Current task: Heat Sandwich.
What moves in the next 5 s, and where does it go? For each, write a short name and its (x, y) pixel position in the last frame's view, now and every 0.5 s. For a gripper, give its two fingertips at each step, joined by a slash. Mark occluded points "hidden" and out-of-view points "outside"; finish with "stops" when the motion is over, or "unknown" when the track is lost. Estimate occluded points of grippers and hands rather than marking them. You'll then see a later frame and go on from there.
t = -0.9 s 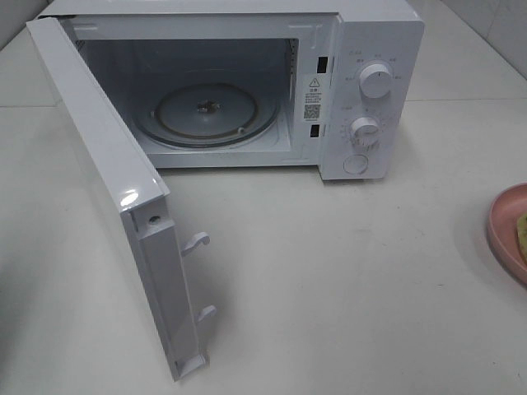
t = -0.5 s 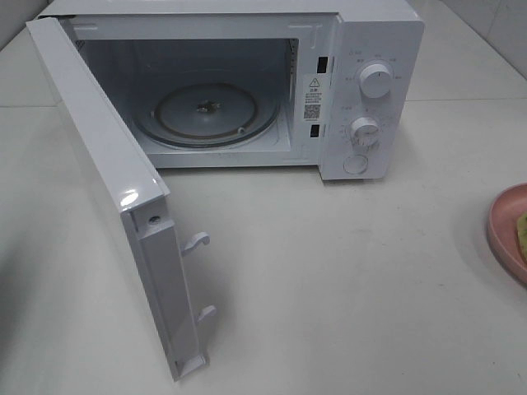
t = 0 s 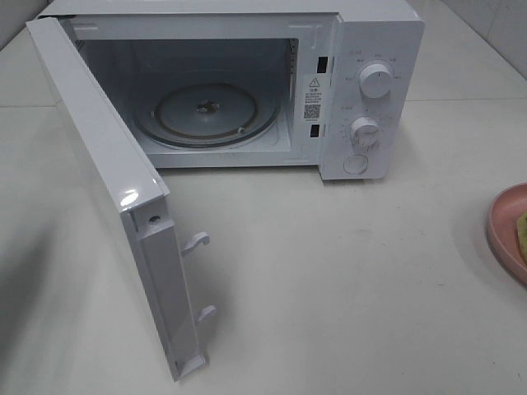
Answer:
white microwave door: (115, 183) (115, 183) (145, 170) (164, 153) (177, 134) (189, 115) (195, 106) (195, 103) stops
black robot gripper: outside (47, 196)/(37, 152) (106, 203)/(95, 159) (163, 191)/(148, 149) (219, 167)/(198, 129) (274, 142)/(247, 109) (305, 132)/(275, 101) (320, 130)/(289, 102) (330, 130)/(298, 102) (320, 131)/(288, 105) (302, 144)/(271, 116)

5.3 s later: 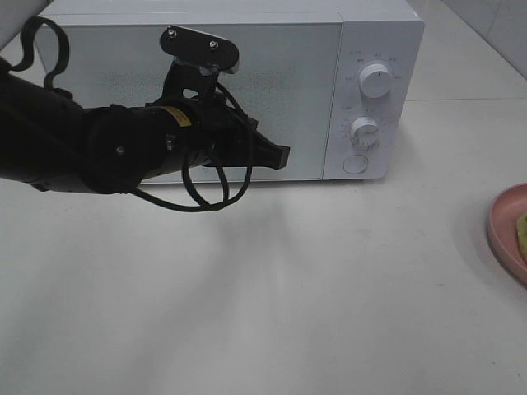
black robot gripper: (287, 157)/(257, 128) (274, 181)/(257, 159) (230, 202)/(219, 179) (137, 216)/(124, 183) (71, 204)/(51, 163) outside outside outside outside outside outside

